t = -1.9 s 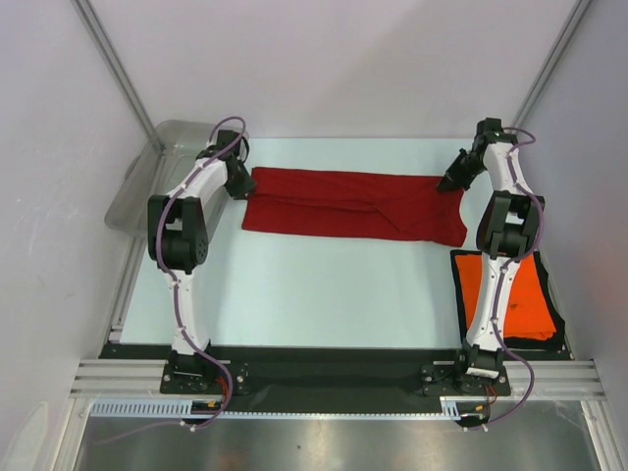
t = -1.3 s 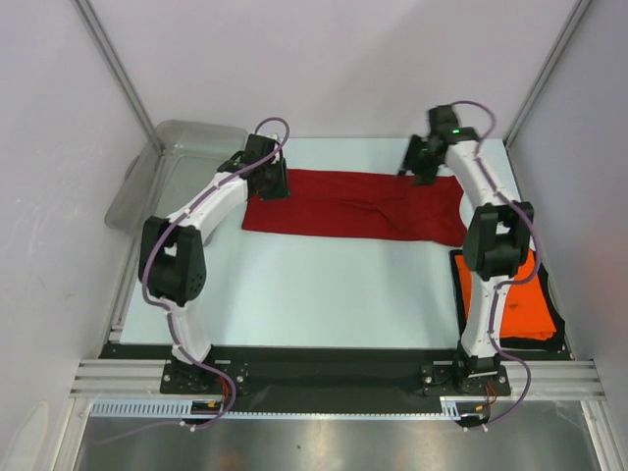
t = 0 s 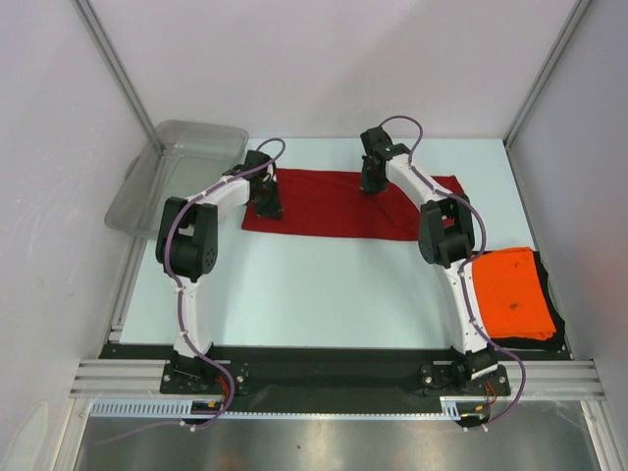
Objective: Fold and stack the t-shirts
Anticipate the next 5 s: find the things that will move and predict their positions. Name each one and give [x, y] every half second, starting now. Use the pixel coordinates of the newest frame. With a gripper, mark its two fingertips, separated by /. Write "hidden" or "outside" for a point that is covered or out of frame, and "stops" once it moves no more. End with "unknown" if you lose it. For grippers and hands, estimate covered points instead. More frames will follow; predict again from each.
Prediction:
robot's left gripper: [281, 218]/[282, 218] [276, 219]/[279, 218] [282, 222]/[285, 222] [277, 223]/[280, 223] [271, 225]/[277, 224] [252, 227]/[262, 224] [249, 240]/[263, 235] [247, 238]/[262, 232] [245, 226]/[260, 218] stops
robot's right gripper: [368, 194]/[368, 194] [415, 191]/[432, 199] [449, 223]/[449, 223] [449, 234]/[449, 234] [455, 222]/[464, 225] [442, 211]/[458, 230] [427, 221]/[436, 238] stops

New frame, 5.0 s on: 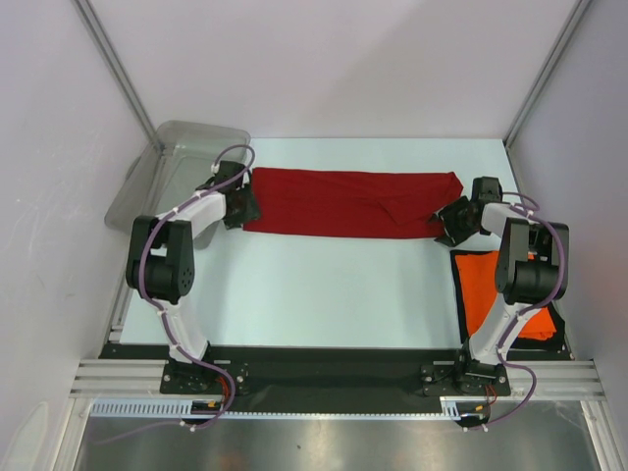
dark red t-shirt: [356, 204] [356, 204] [356, 204] [356, 204] [356, 204] [356, 204] [356, 204] [355, 204] [349, 206] [344, 212] [335, 224]
robot's left gripper: [241, 225]/[258, 219] [242, 218]/[252, 214] [245, 235]/[257, 224] [244, 234]/[254, 222] [246, 227]/[247, 225] [243, 229]/[249, 224] [244, 230]/[252, 223] [247, 228]/[247, 228] [240, 226]/[240, 226] [251, 256]/[251, 256] [283, 291]/[283, 291]
robot's right gripper: [428, 223]/[436, 239] [428, 219]/[436, 235] [429, 220]/[437, 236] [431, 224]/[440, 240] [434, 223]/[444, 242] [438, 226]/[445, 241] [438, 226]/[445, 241] [441, 230]/[445, 238] [436, 230]/[440, 237] [435, 219]/[440, 226] [418, 196]/[425, 203]

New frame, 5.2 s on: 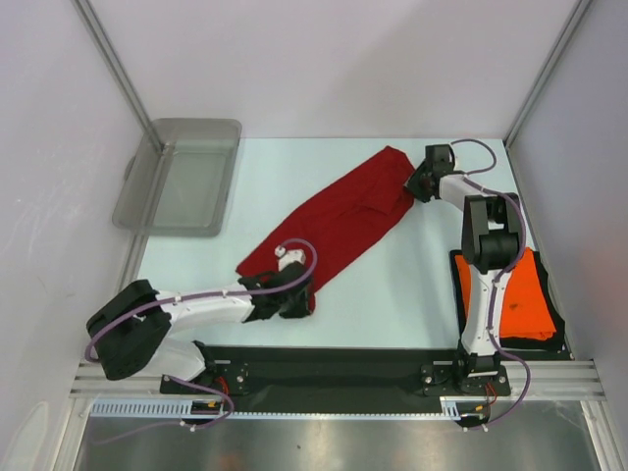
dark red t-shirt: [329, 233] [343, 242] [352, 248] [352, 248] [352, 248] [351, 247] stops
robot's left gripper: [309, 311]/[309, 311] [361, 338]/[361, 338] [376, 347]/[387, 351] [346, 274]/[359, 276] [351, 191]/[358, 190] [354, 179]/[359, 176] [334, 165]/[340, 161] [304, 168]/[316, 167] [278, 275]/[293, 274] [282, 322]/[297, 320] [289, 322]/[303, 319]
robot's right gripper: [406, 188]/[414, 195] [395, 169]/[401, 174] [399, 165]/[408, 172] [417, 174]/[432, 182] [404, 167]/[404, 167] [382, 174]/[382, 174] [372, 164]/[372, 164] [376, 149]/[388, 158] [386, 249]/[408, 259] [383, 328]/[398, 338] [384, 330]/[396, 339]

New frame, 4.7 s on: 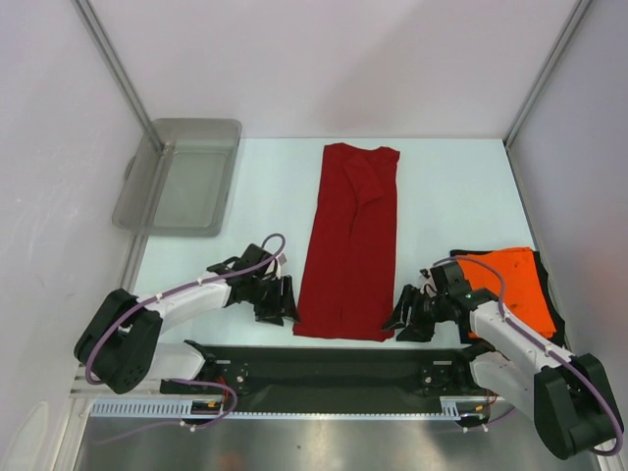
dark red t-shirt: [350, 242] [350, 242] [350, 242] [353, 221] [355, 207] stops
robot's left gripper: [283, 323]/[299, 320] [291, 322]/[304, 319] [298, 325]/[301, 324] [304, 307]/[304, 307] [325, 202]/[325, 202] [321, 205]/[321, 205] [311, 188]/[316, 185] [326, 207]/[333, 206] [343, 211]/[347, 210] [333, 196]/[338, 195] [297, 219]/[310, 217]
robot's right gripper: [383, 328]/[396, 337] [383, 329]/[394, 337] [384, 332]/[389, 336] [390, 294]/[390, 294] [395, 222]/[395, 222] [396, 211]/[396, 211] [398, 194]/[405, 200] [386, 206]/[394, 212] [386, 212]/[386, 212] [397, 194]/[400, 197] [401, 227]/[418, 243]

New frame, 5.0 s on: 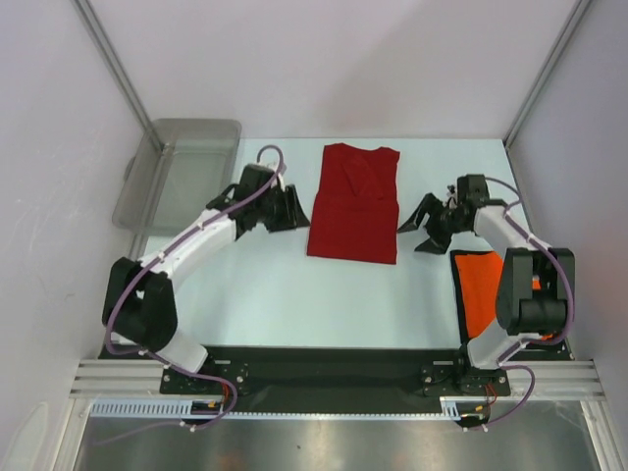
dark red t-shirt: [355, 204] [355, 204] [355, 204] [355, 204] [355, 204] [353, 215] [347, 247] [350, 256] [351, 232] [352, 224] [352, 221]
robot's left gripper: [297, 227]/[309, 224] [301, 258]/[312, 248] [304, 265]/[312, 252] [306, 259]/[311, 249] [308, 250]/[308, 250] [302, 265]/[302, 265] [299, 306]/[299, 306] [296, 301]/[296, 301] [312, 210]/[312, 210] [316, 187]/[316, 187] [316, 185]/[316, 185]
robot's right gripper: [399, 232]/[415, 248] [390, 259]/[398, 272] [393, 258]/[399, 269] [390, 252]/[395, 262] [391, 258]/[392, 259] [391, 265]/[391, 265] [392, 300]/[392, 300] [396, 313]/[396, 313] [391, 218]/[391, 218] [391, 197]/[391, 197] [391, 193]/[391, 193]

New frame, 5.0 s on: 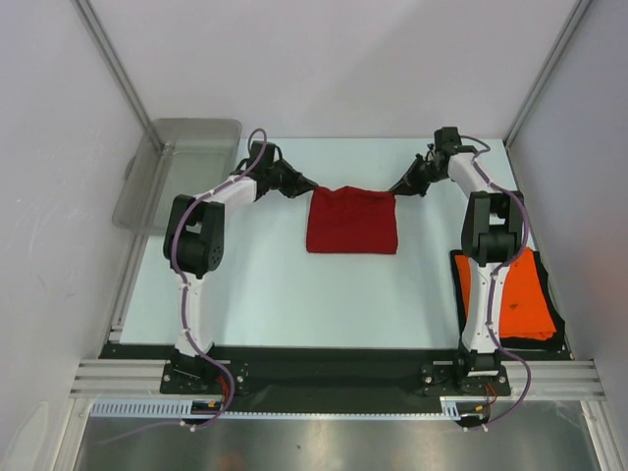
robot's left gripper: [316, 186]/[316, 186] [297, 176]/[303, 171] [339, 193]/[341, 192] [330, 196]/[331, 195] [321, 180]/[323, 178] [320, 214]/[325, 213] [335, 223]/[339, 221] [329, 230]/[333, 228] [310, 238]/[314, 236] [320, 238]/[331, 235] [320, 266]/[334, 261]
robot's right gripper: [391, 193]/[391, 193] [421, 172]/[430, 182] [368, 193]/[368, 193] [379, 192]/[379, 192] [411, 181]/[412, 183] [374, 208]/[377, 215] [380, 232]/[383, 239] [362, 230]/[367, 236] [376, 243]/[383, 250] [388, 220]/[407, 234] [394, 244]/[413, 258]

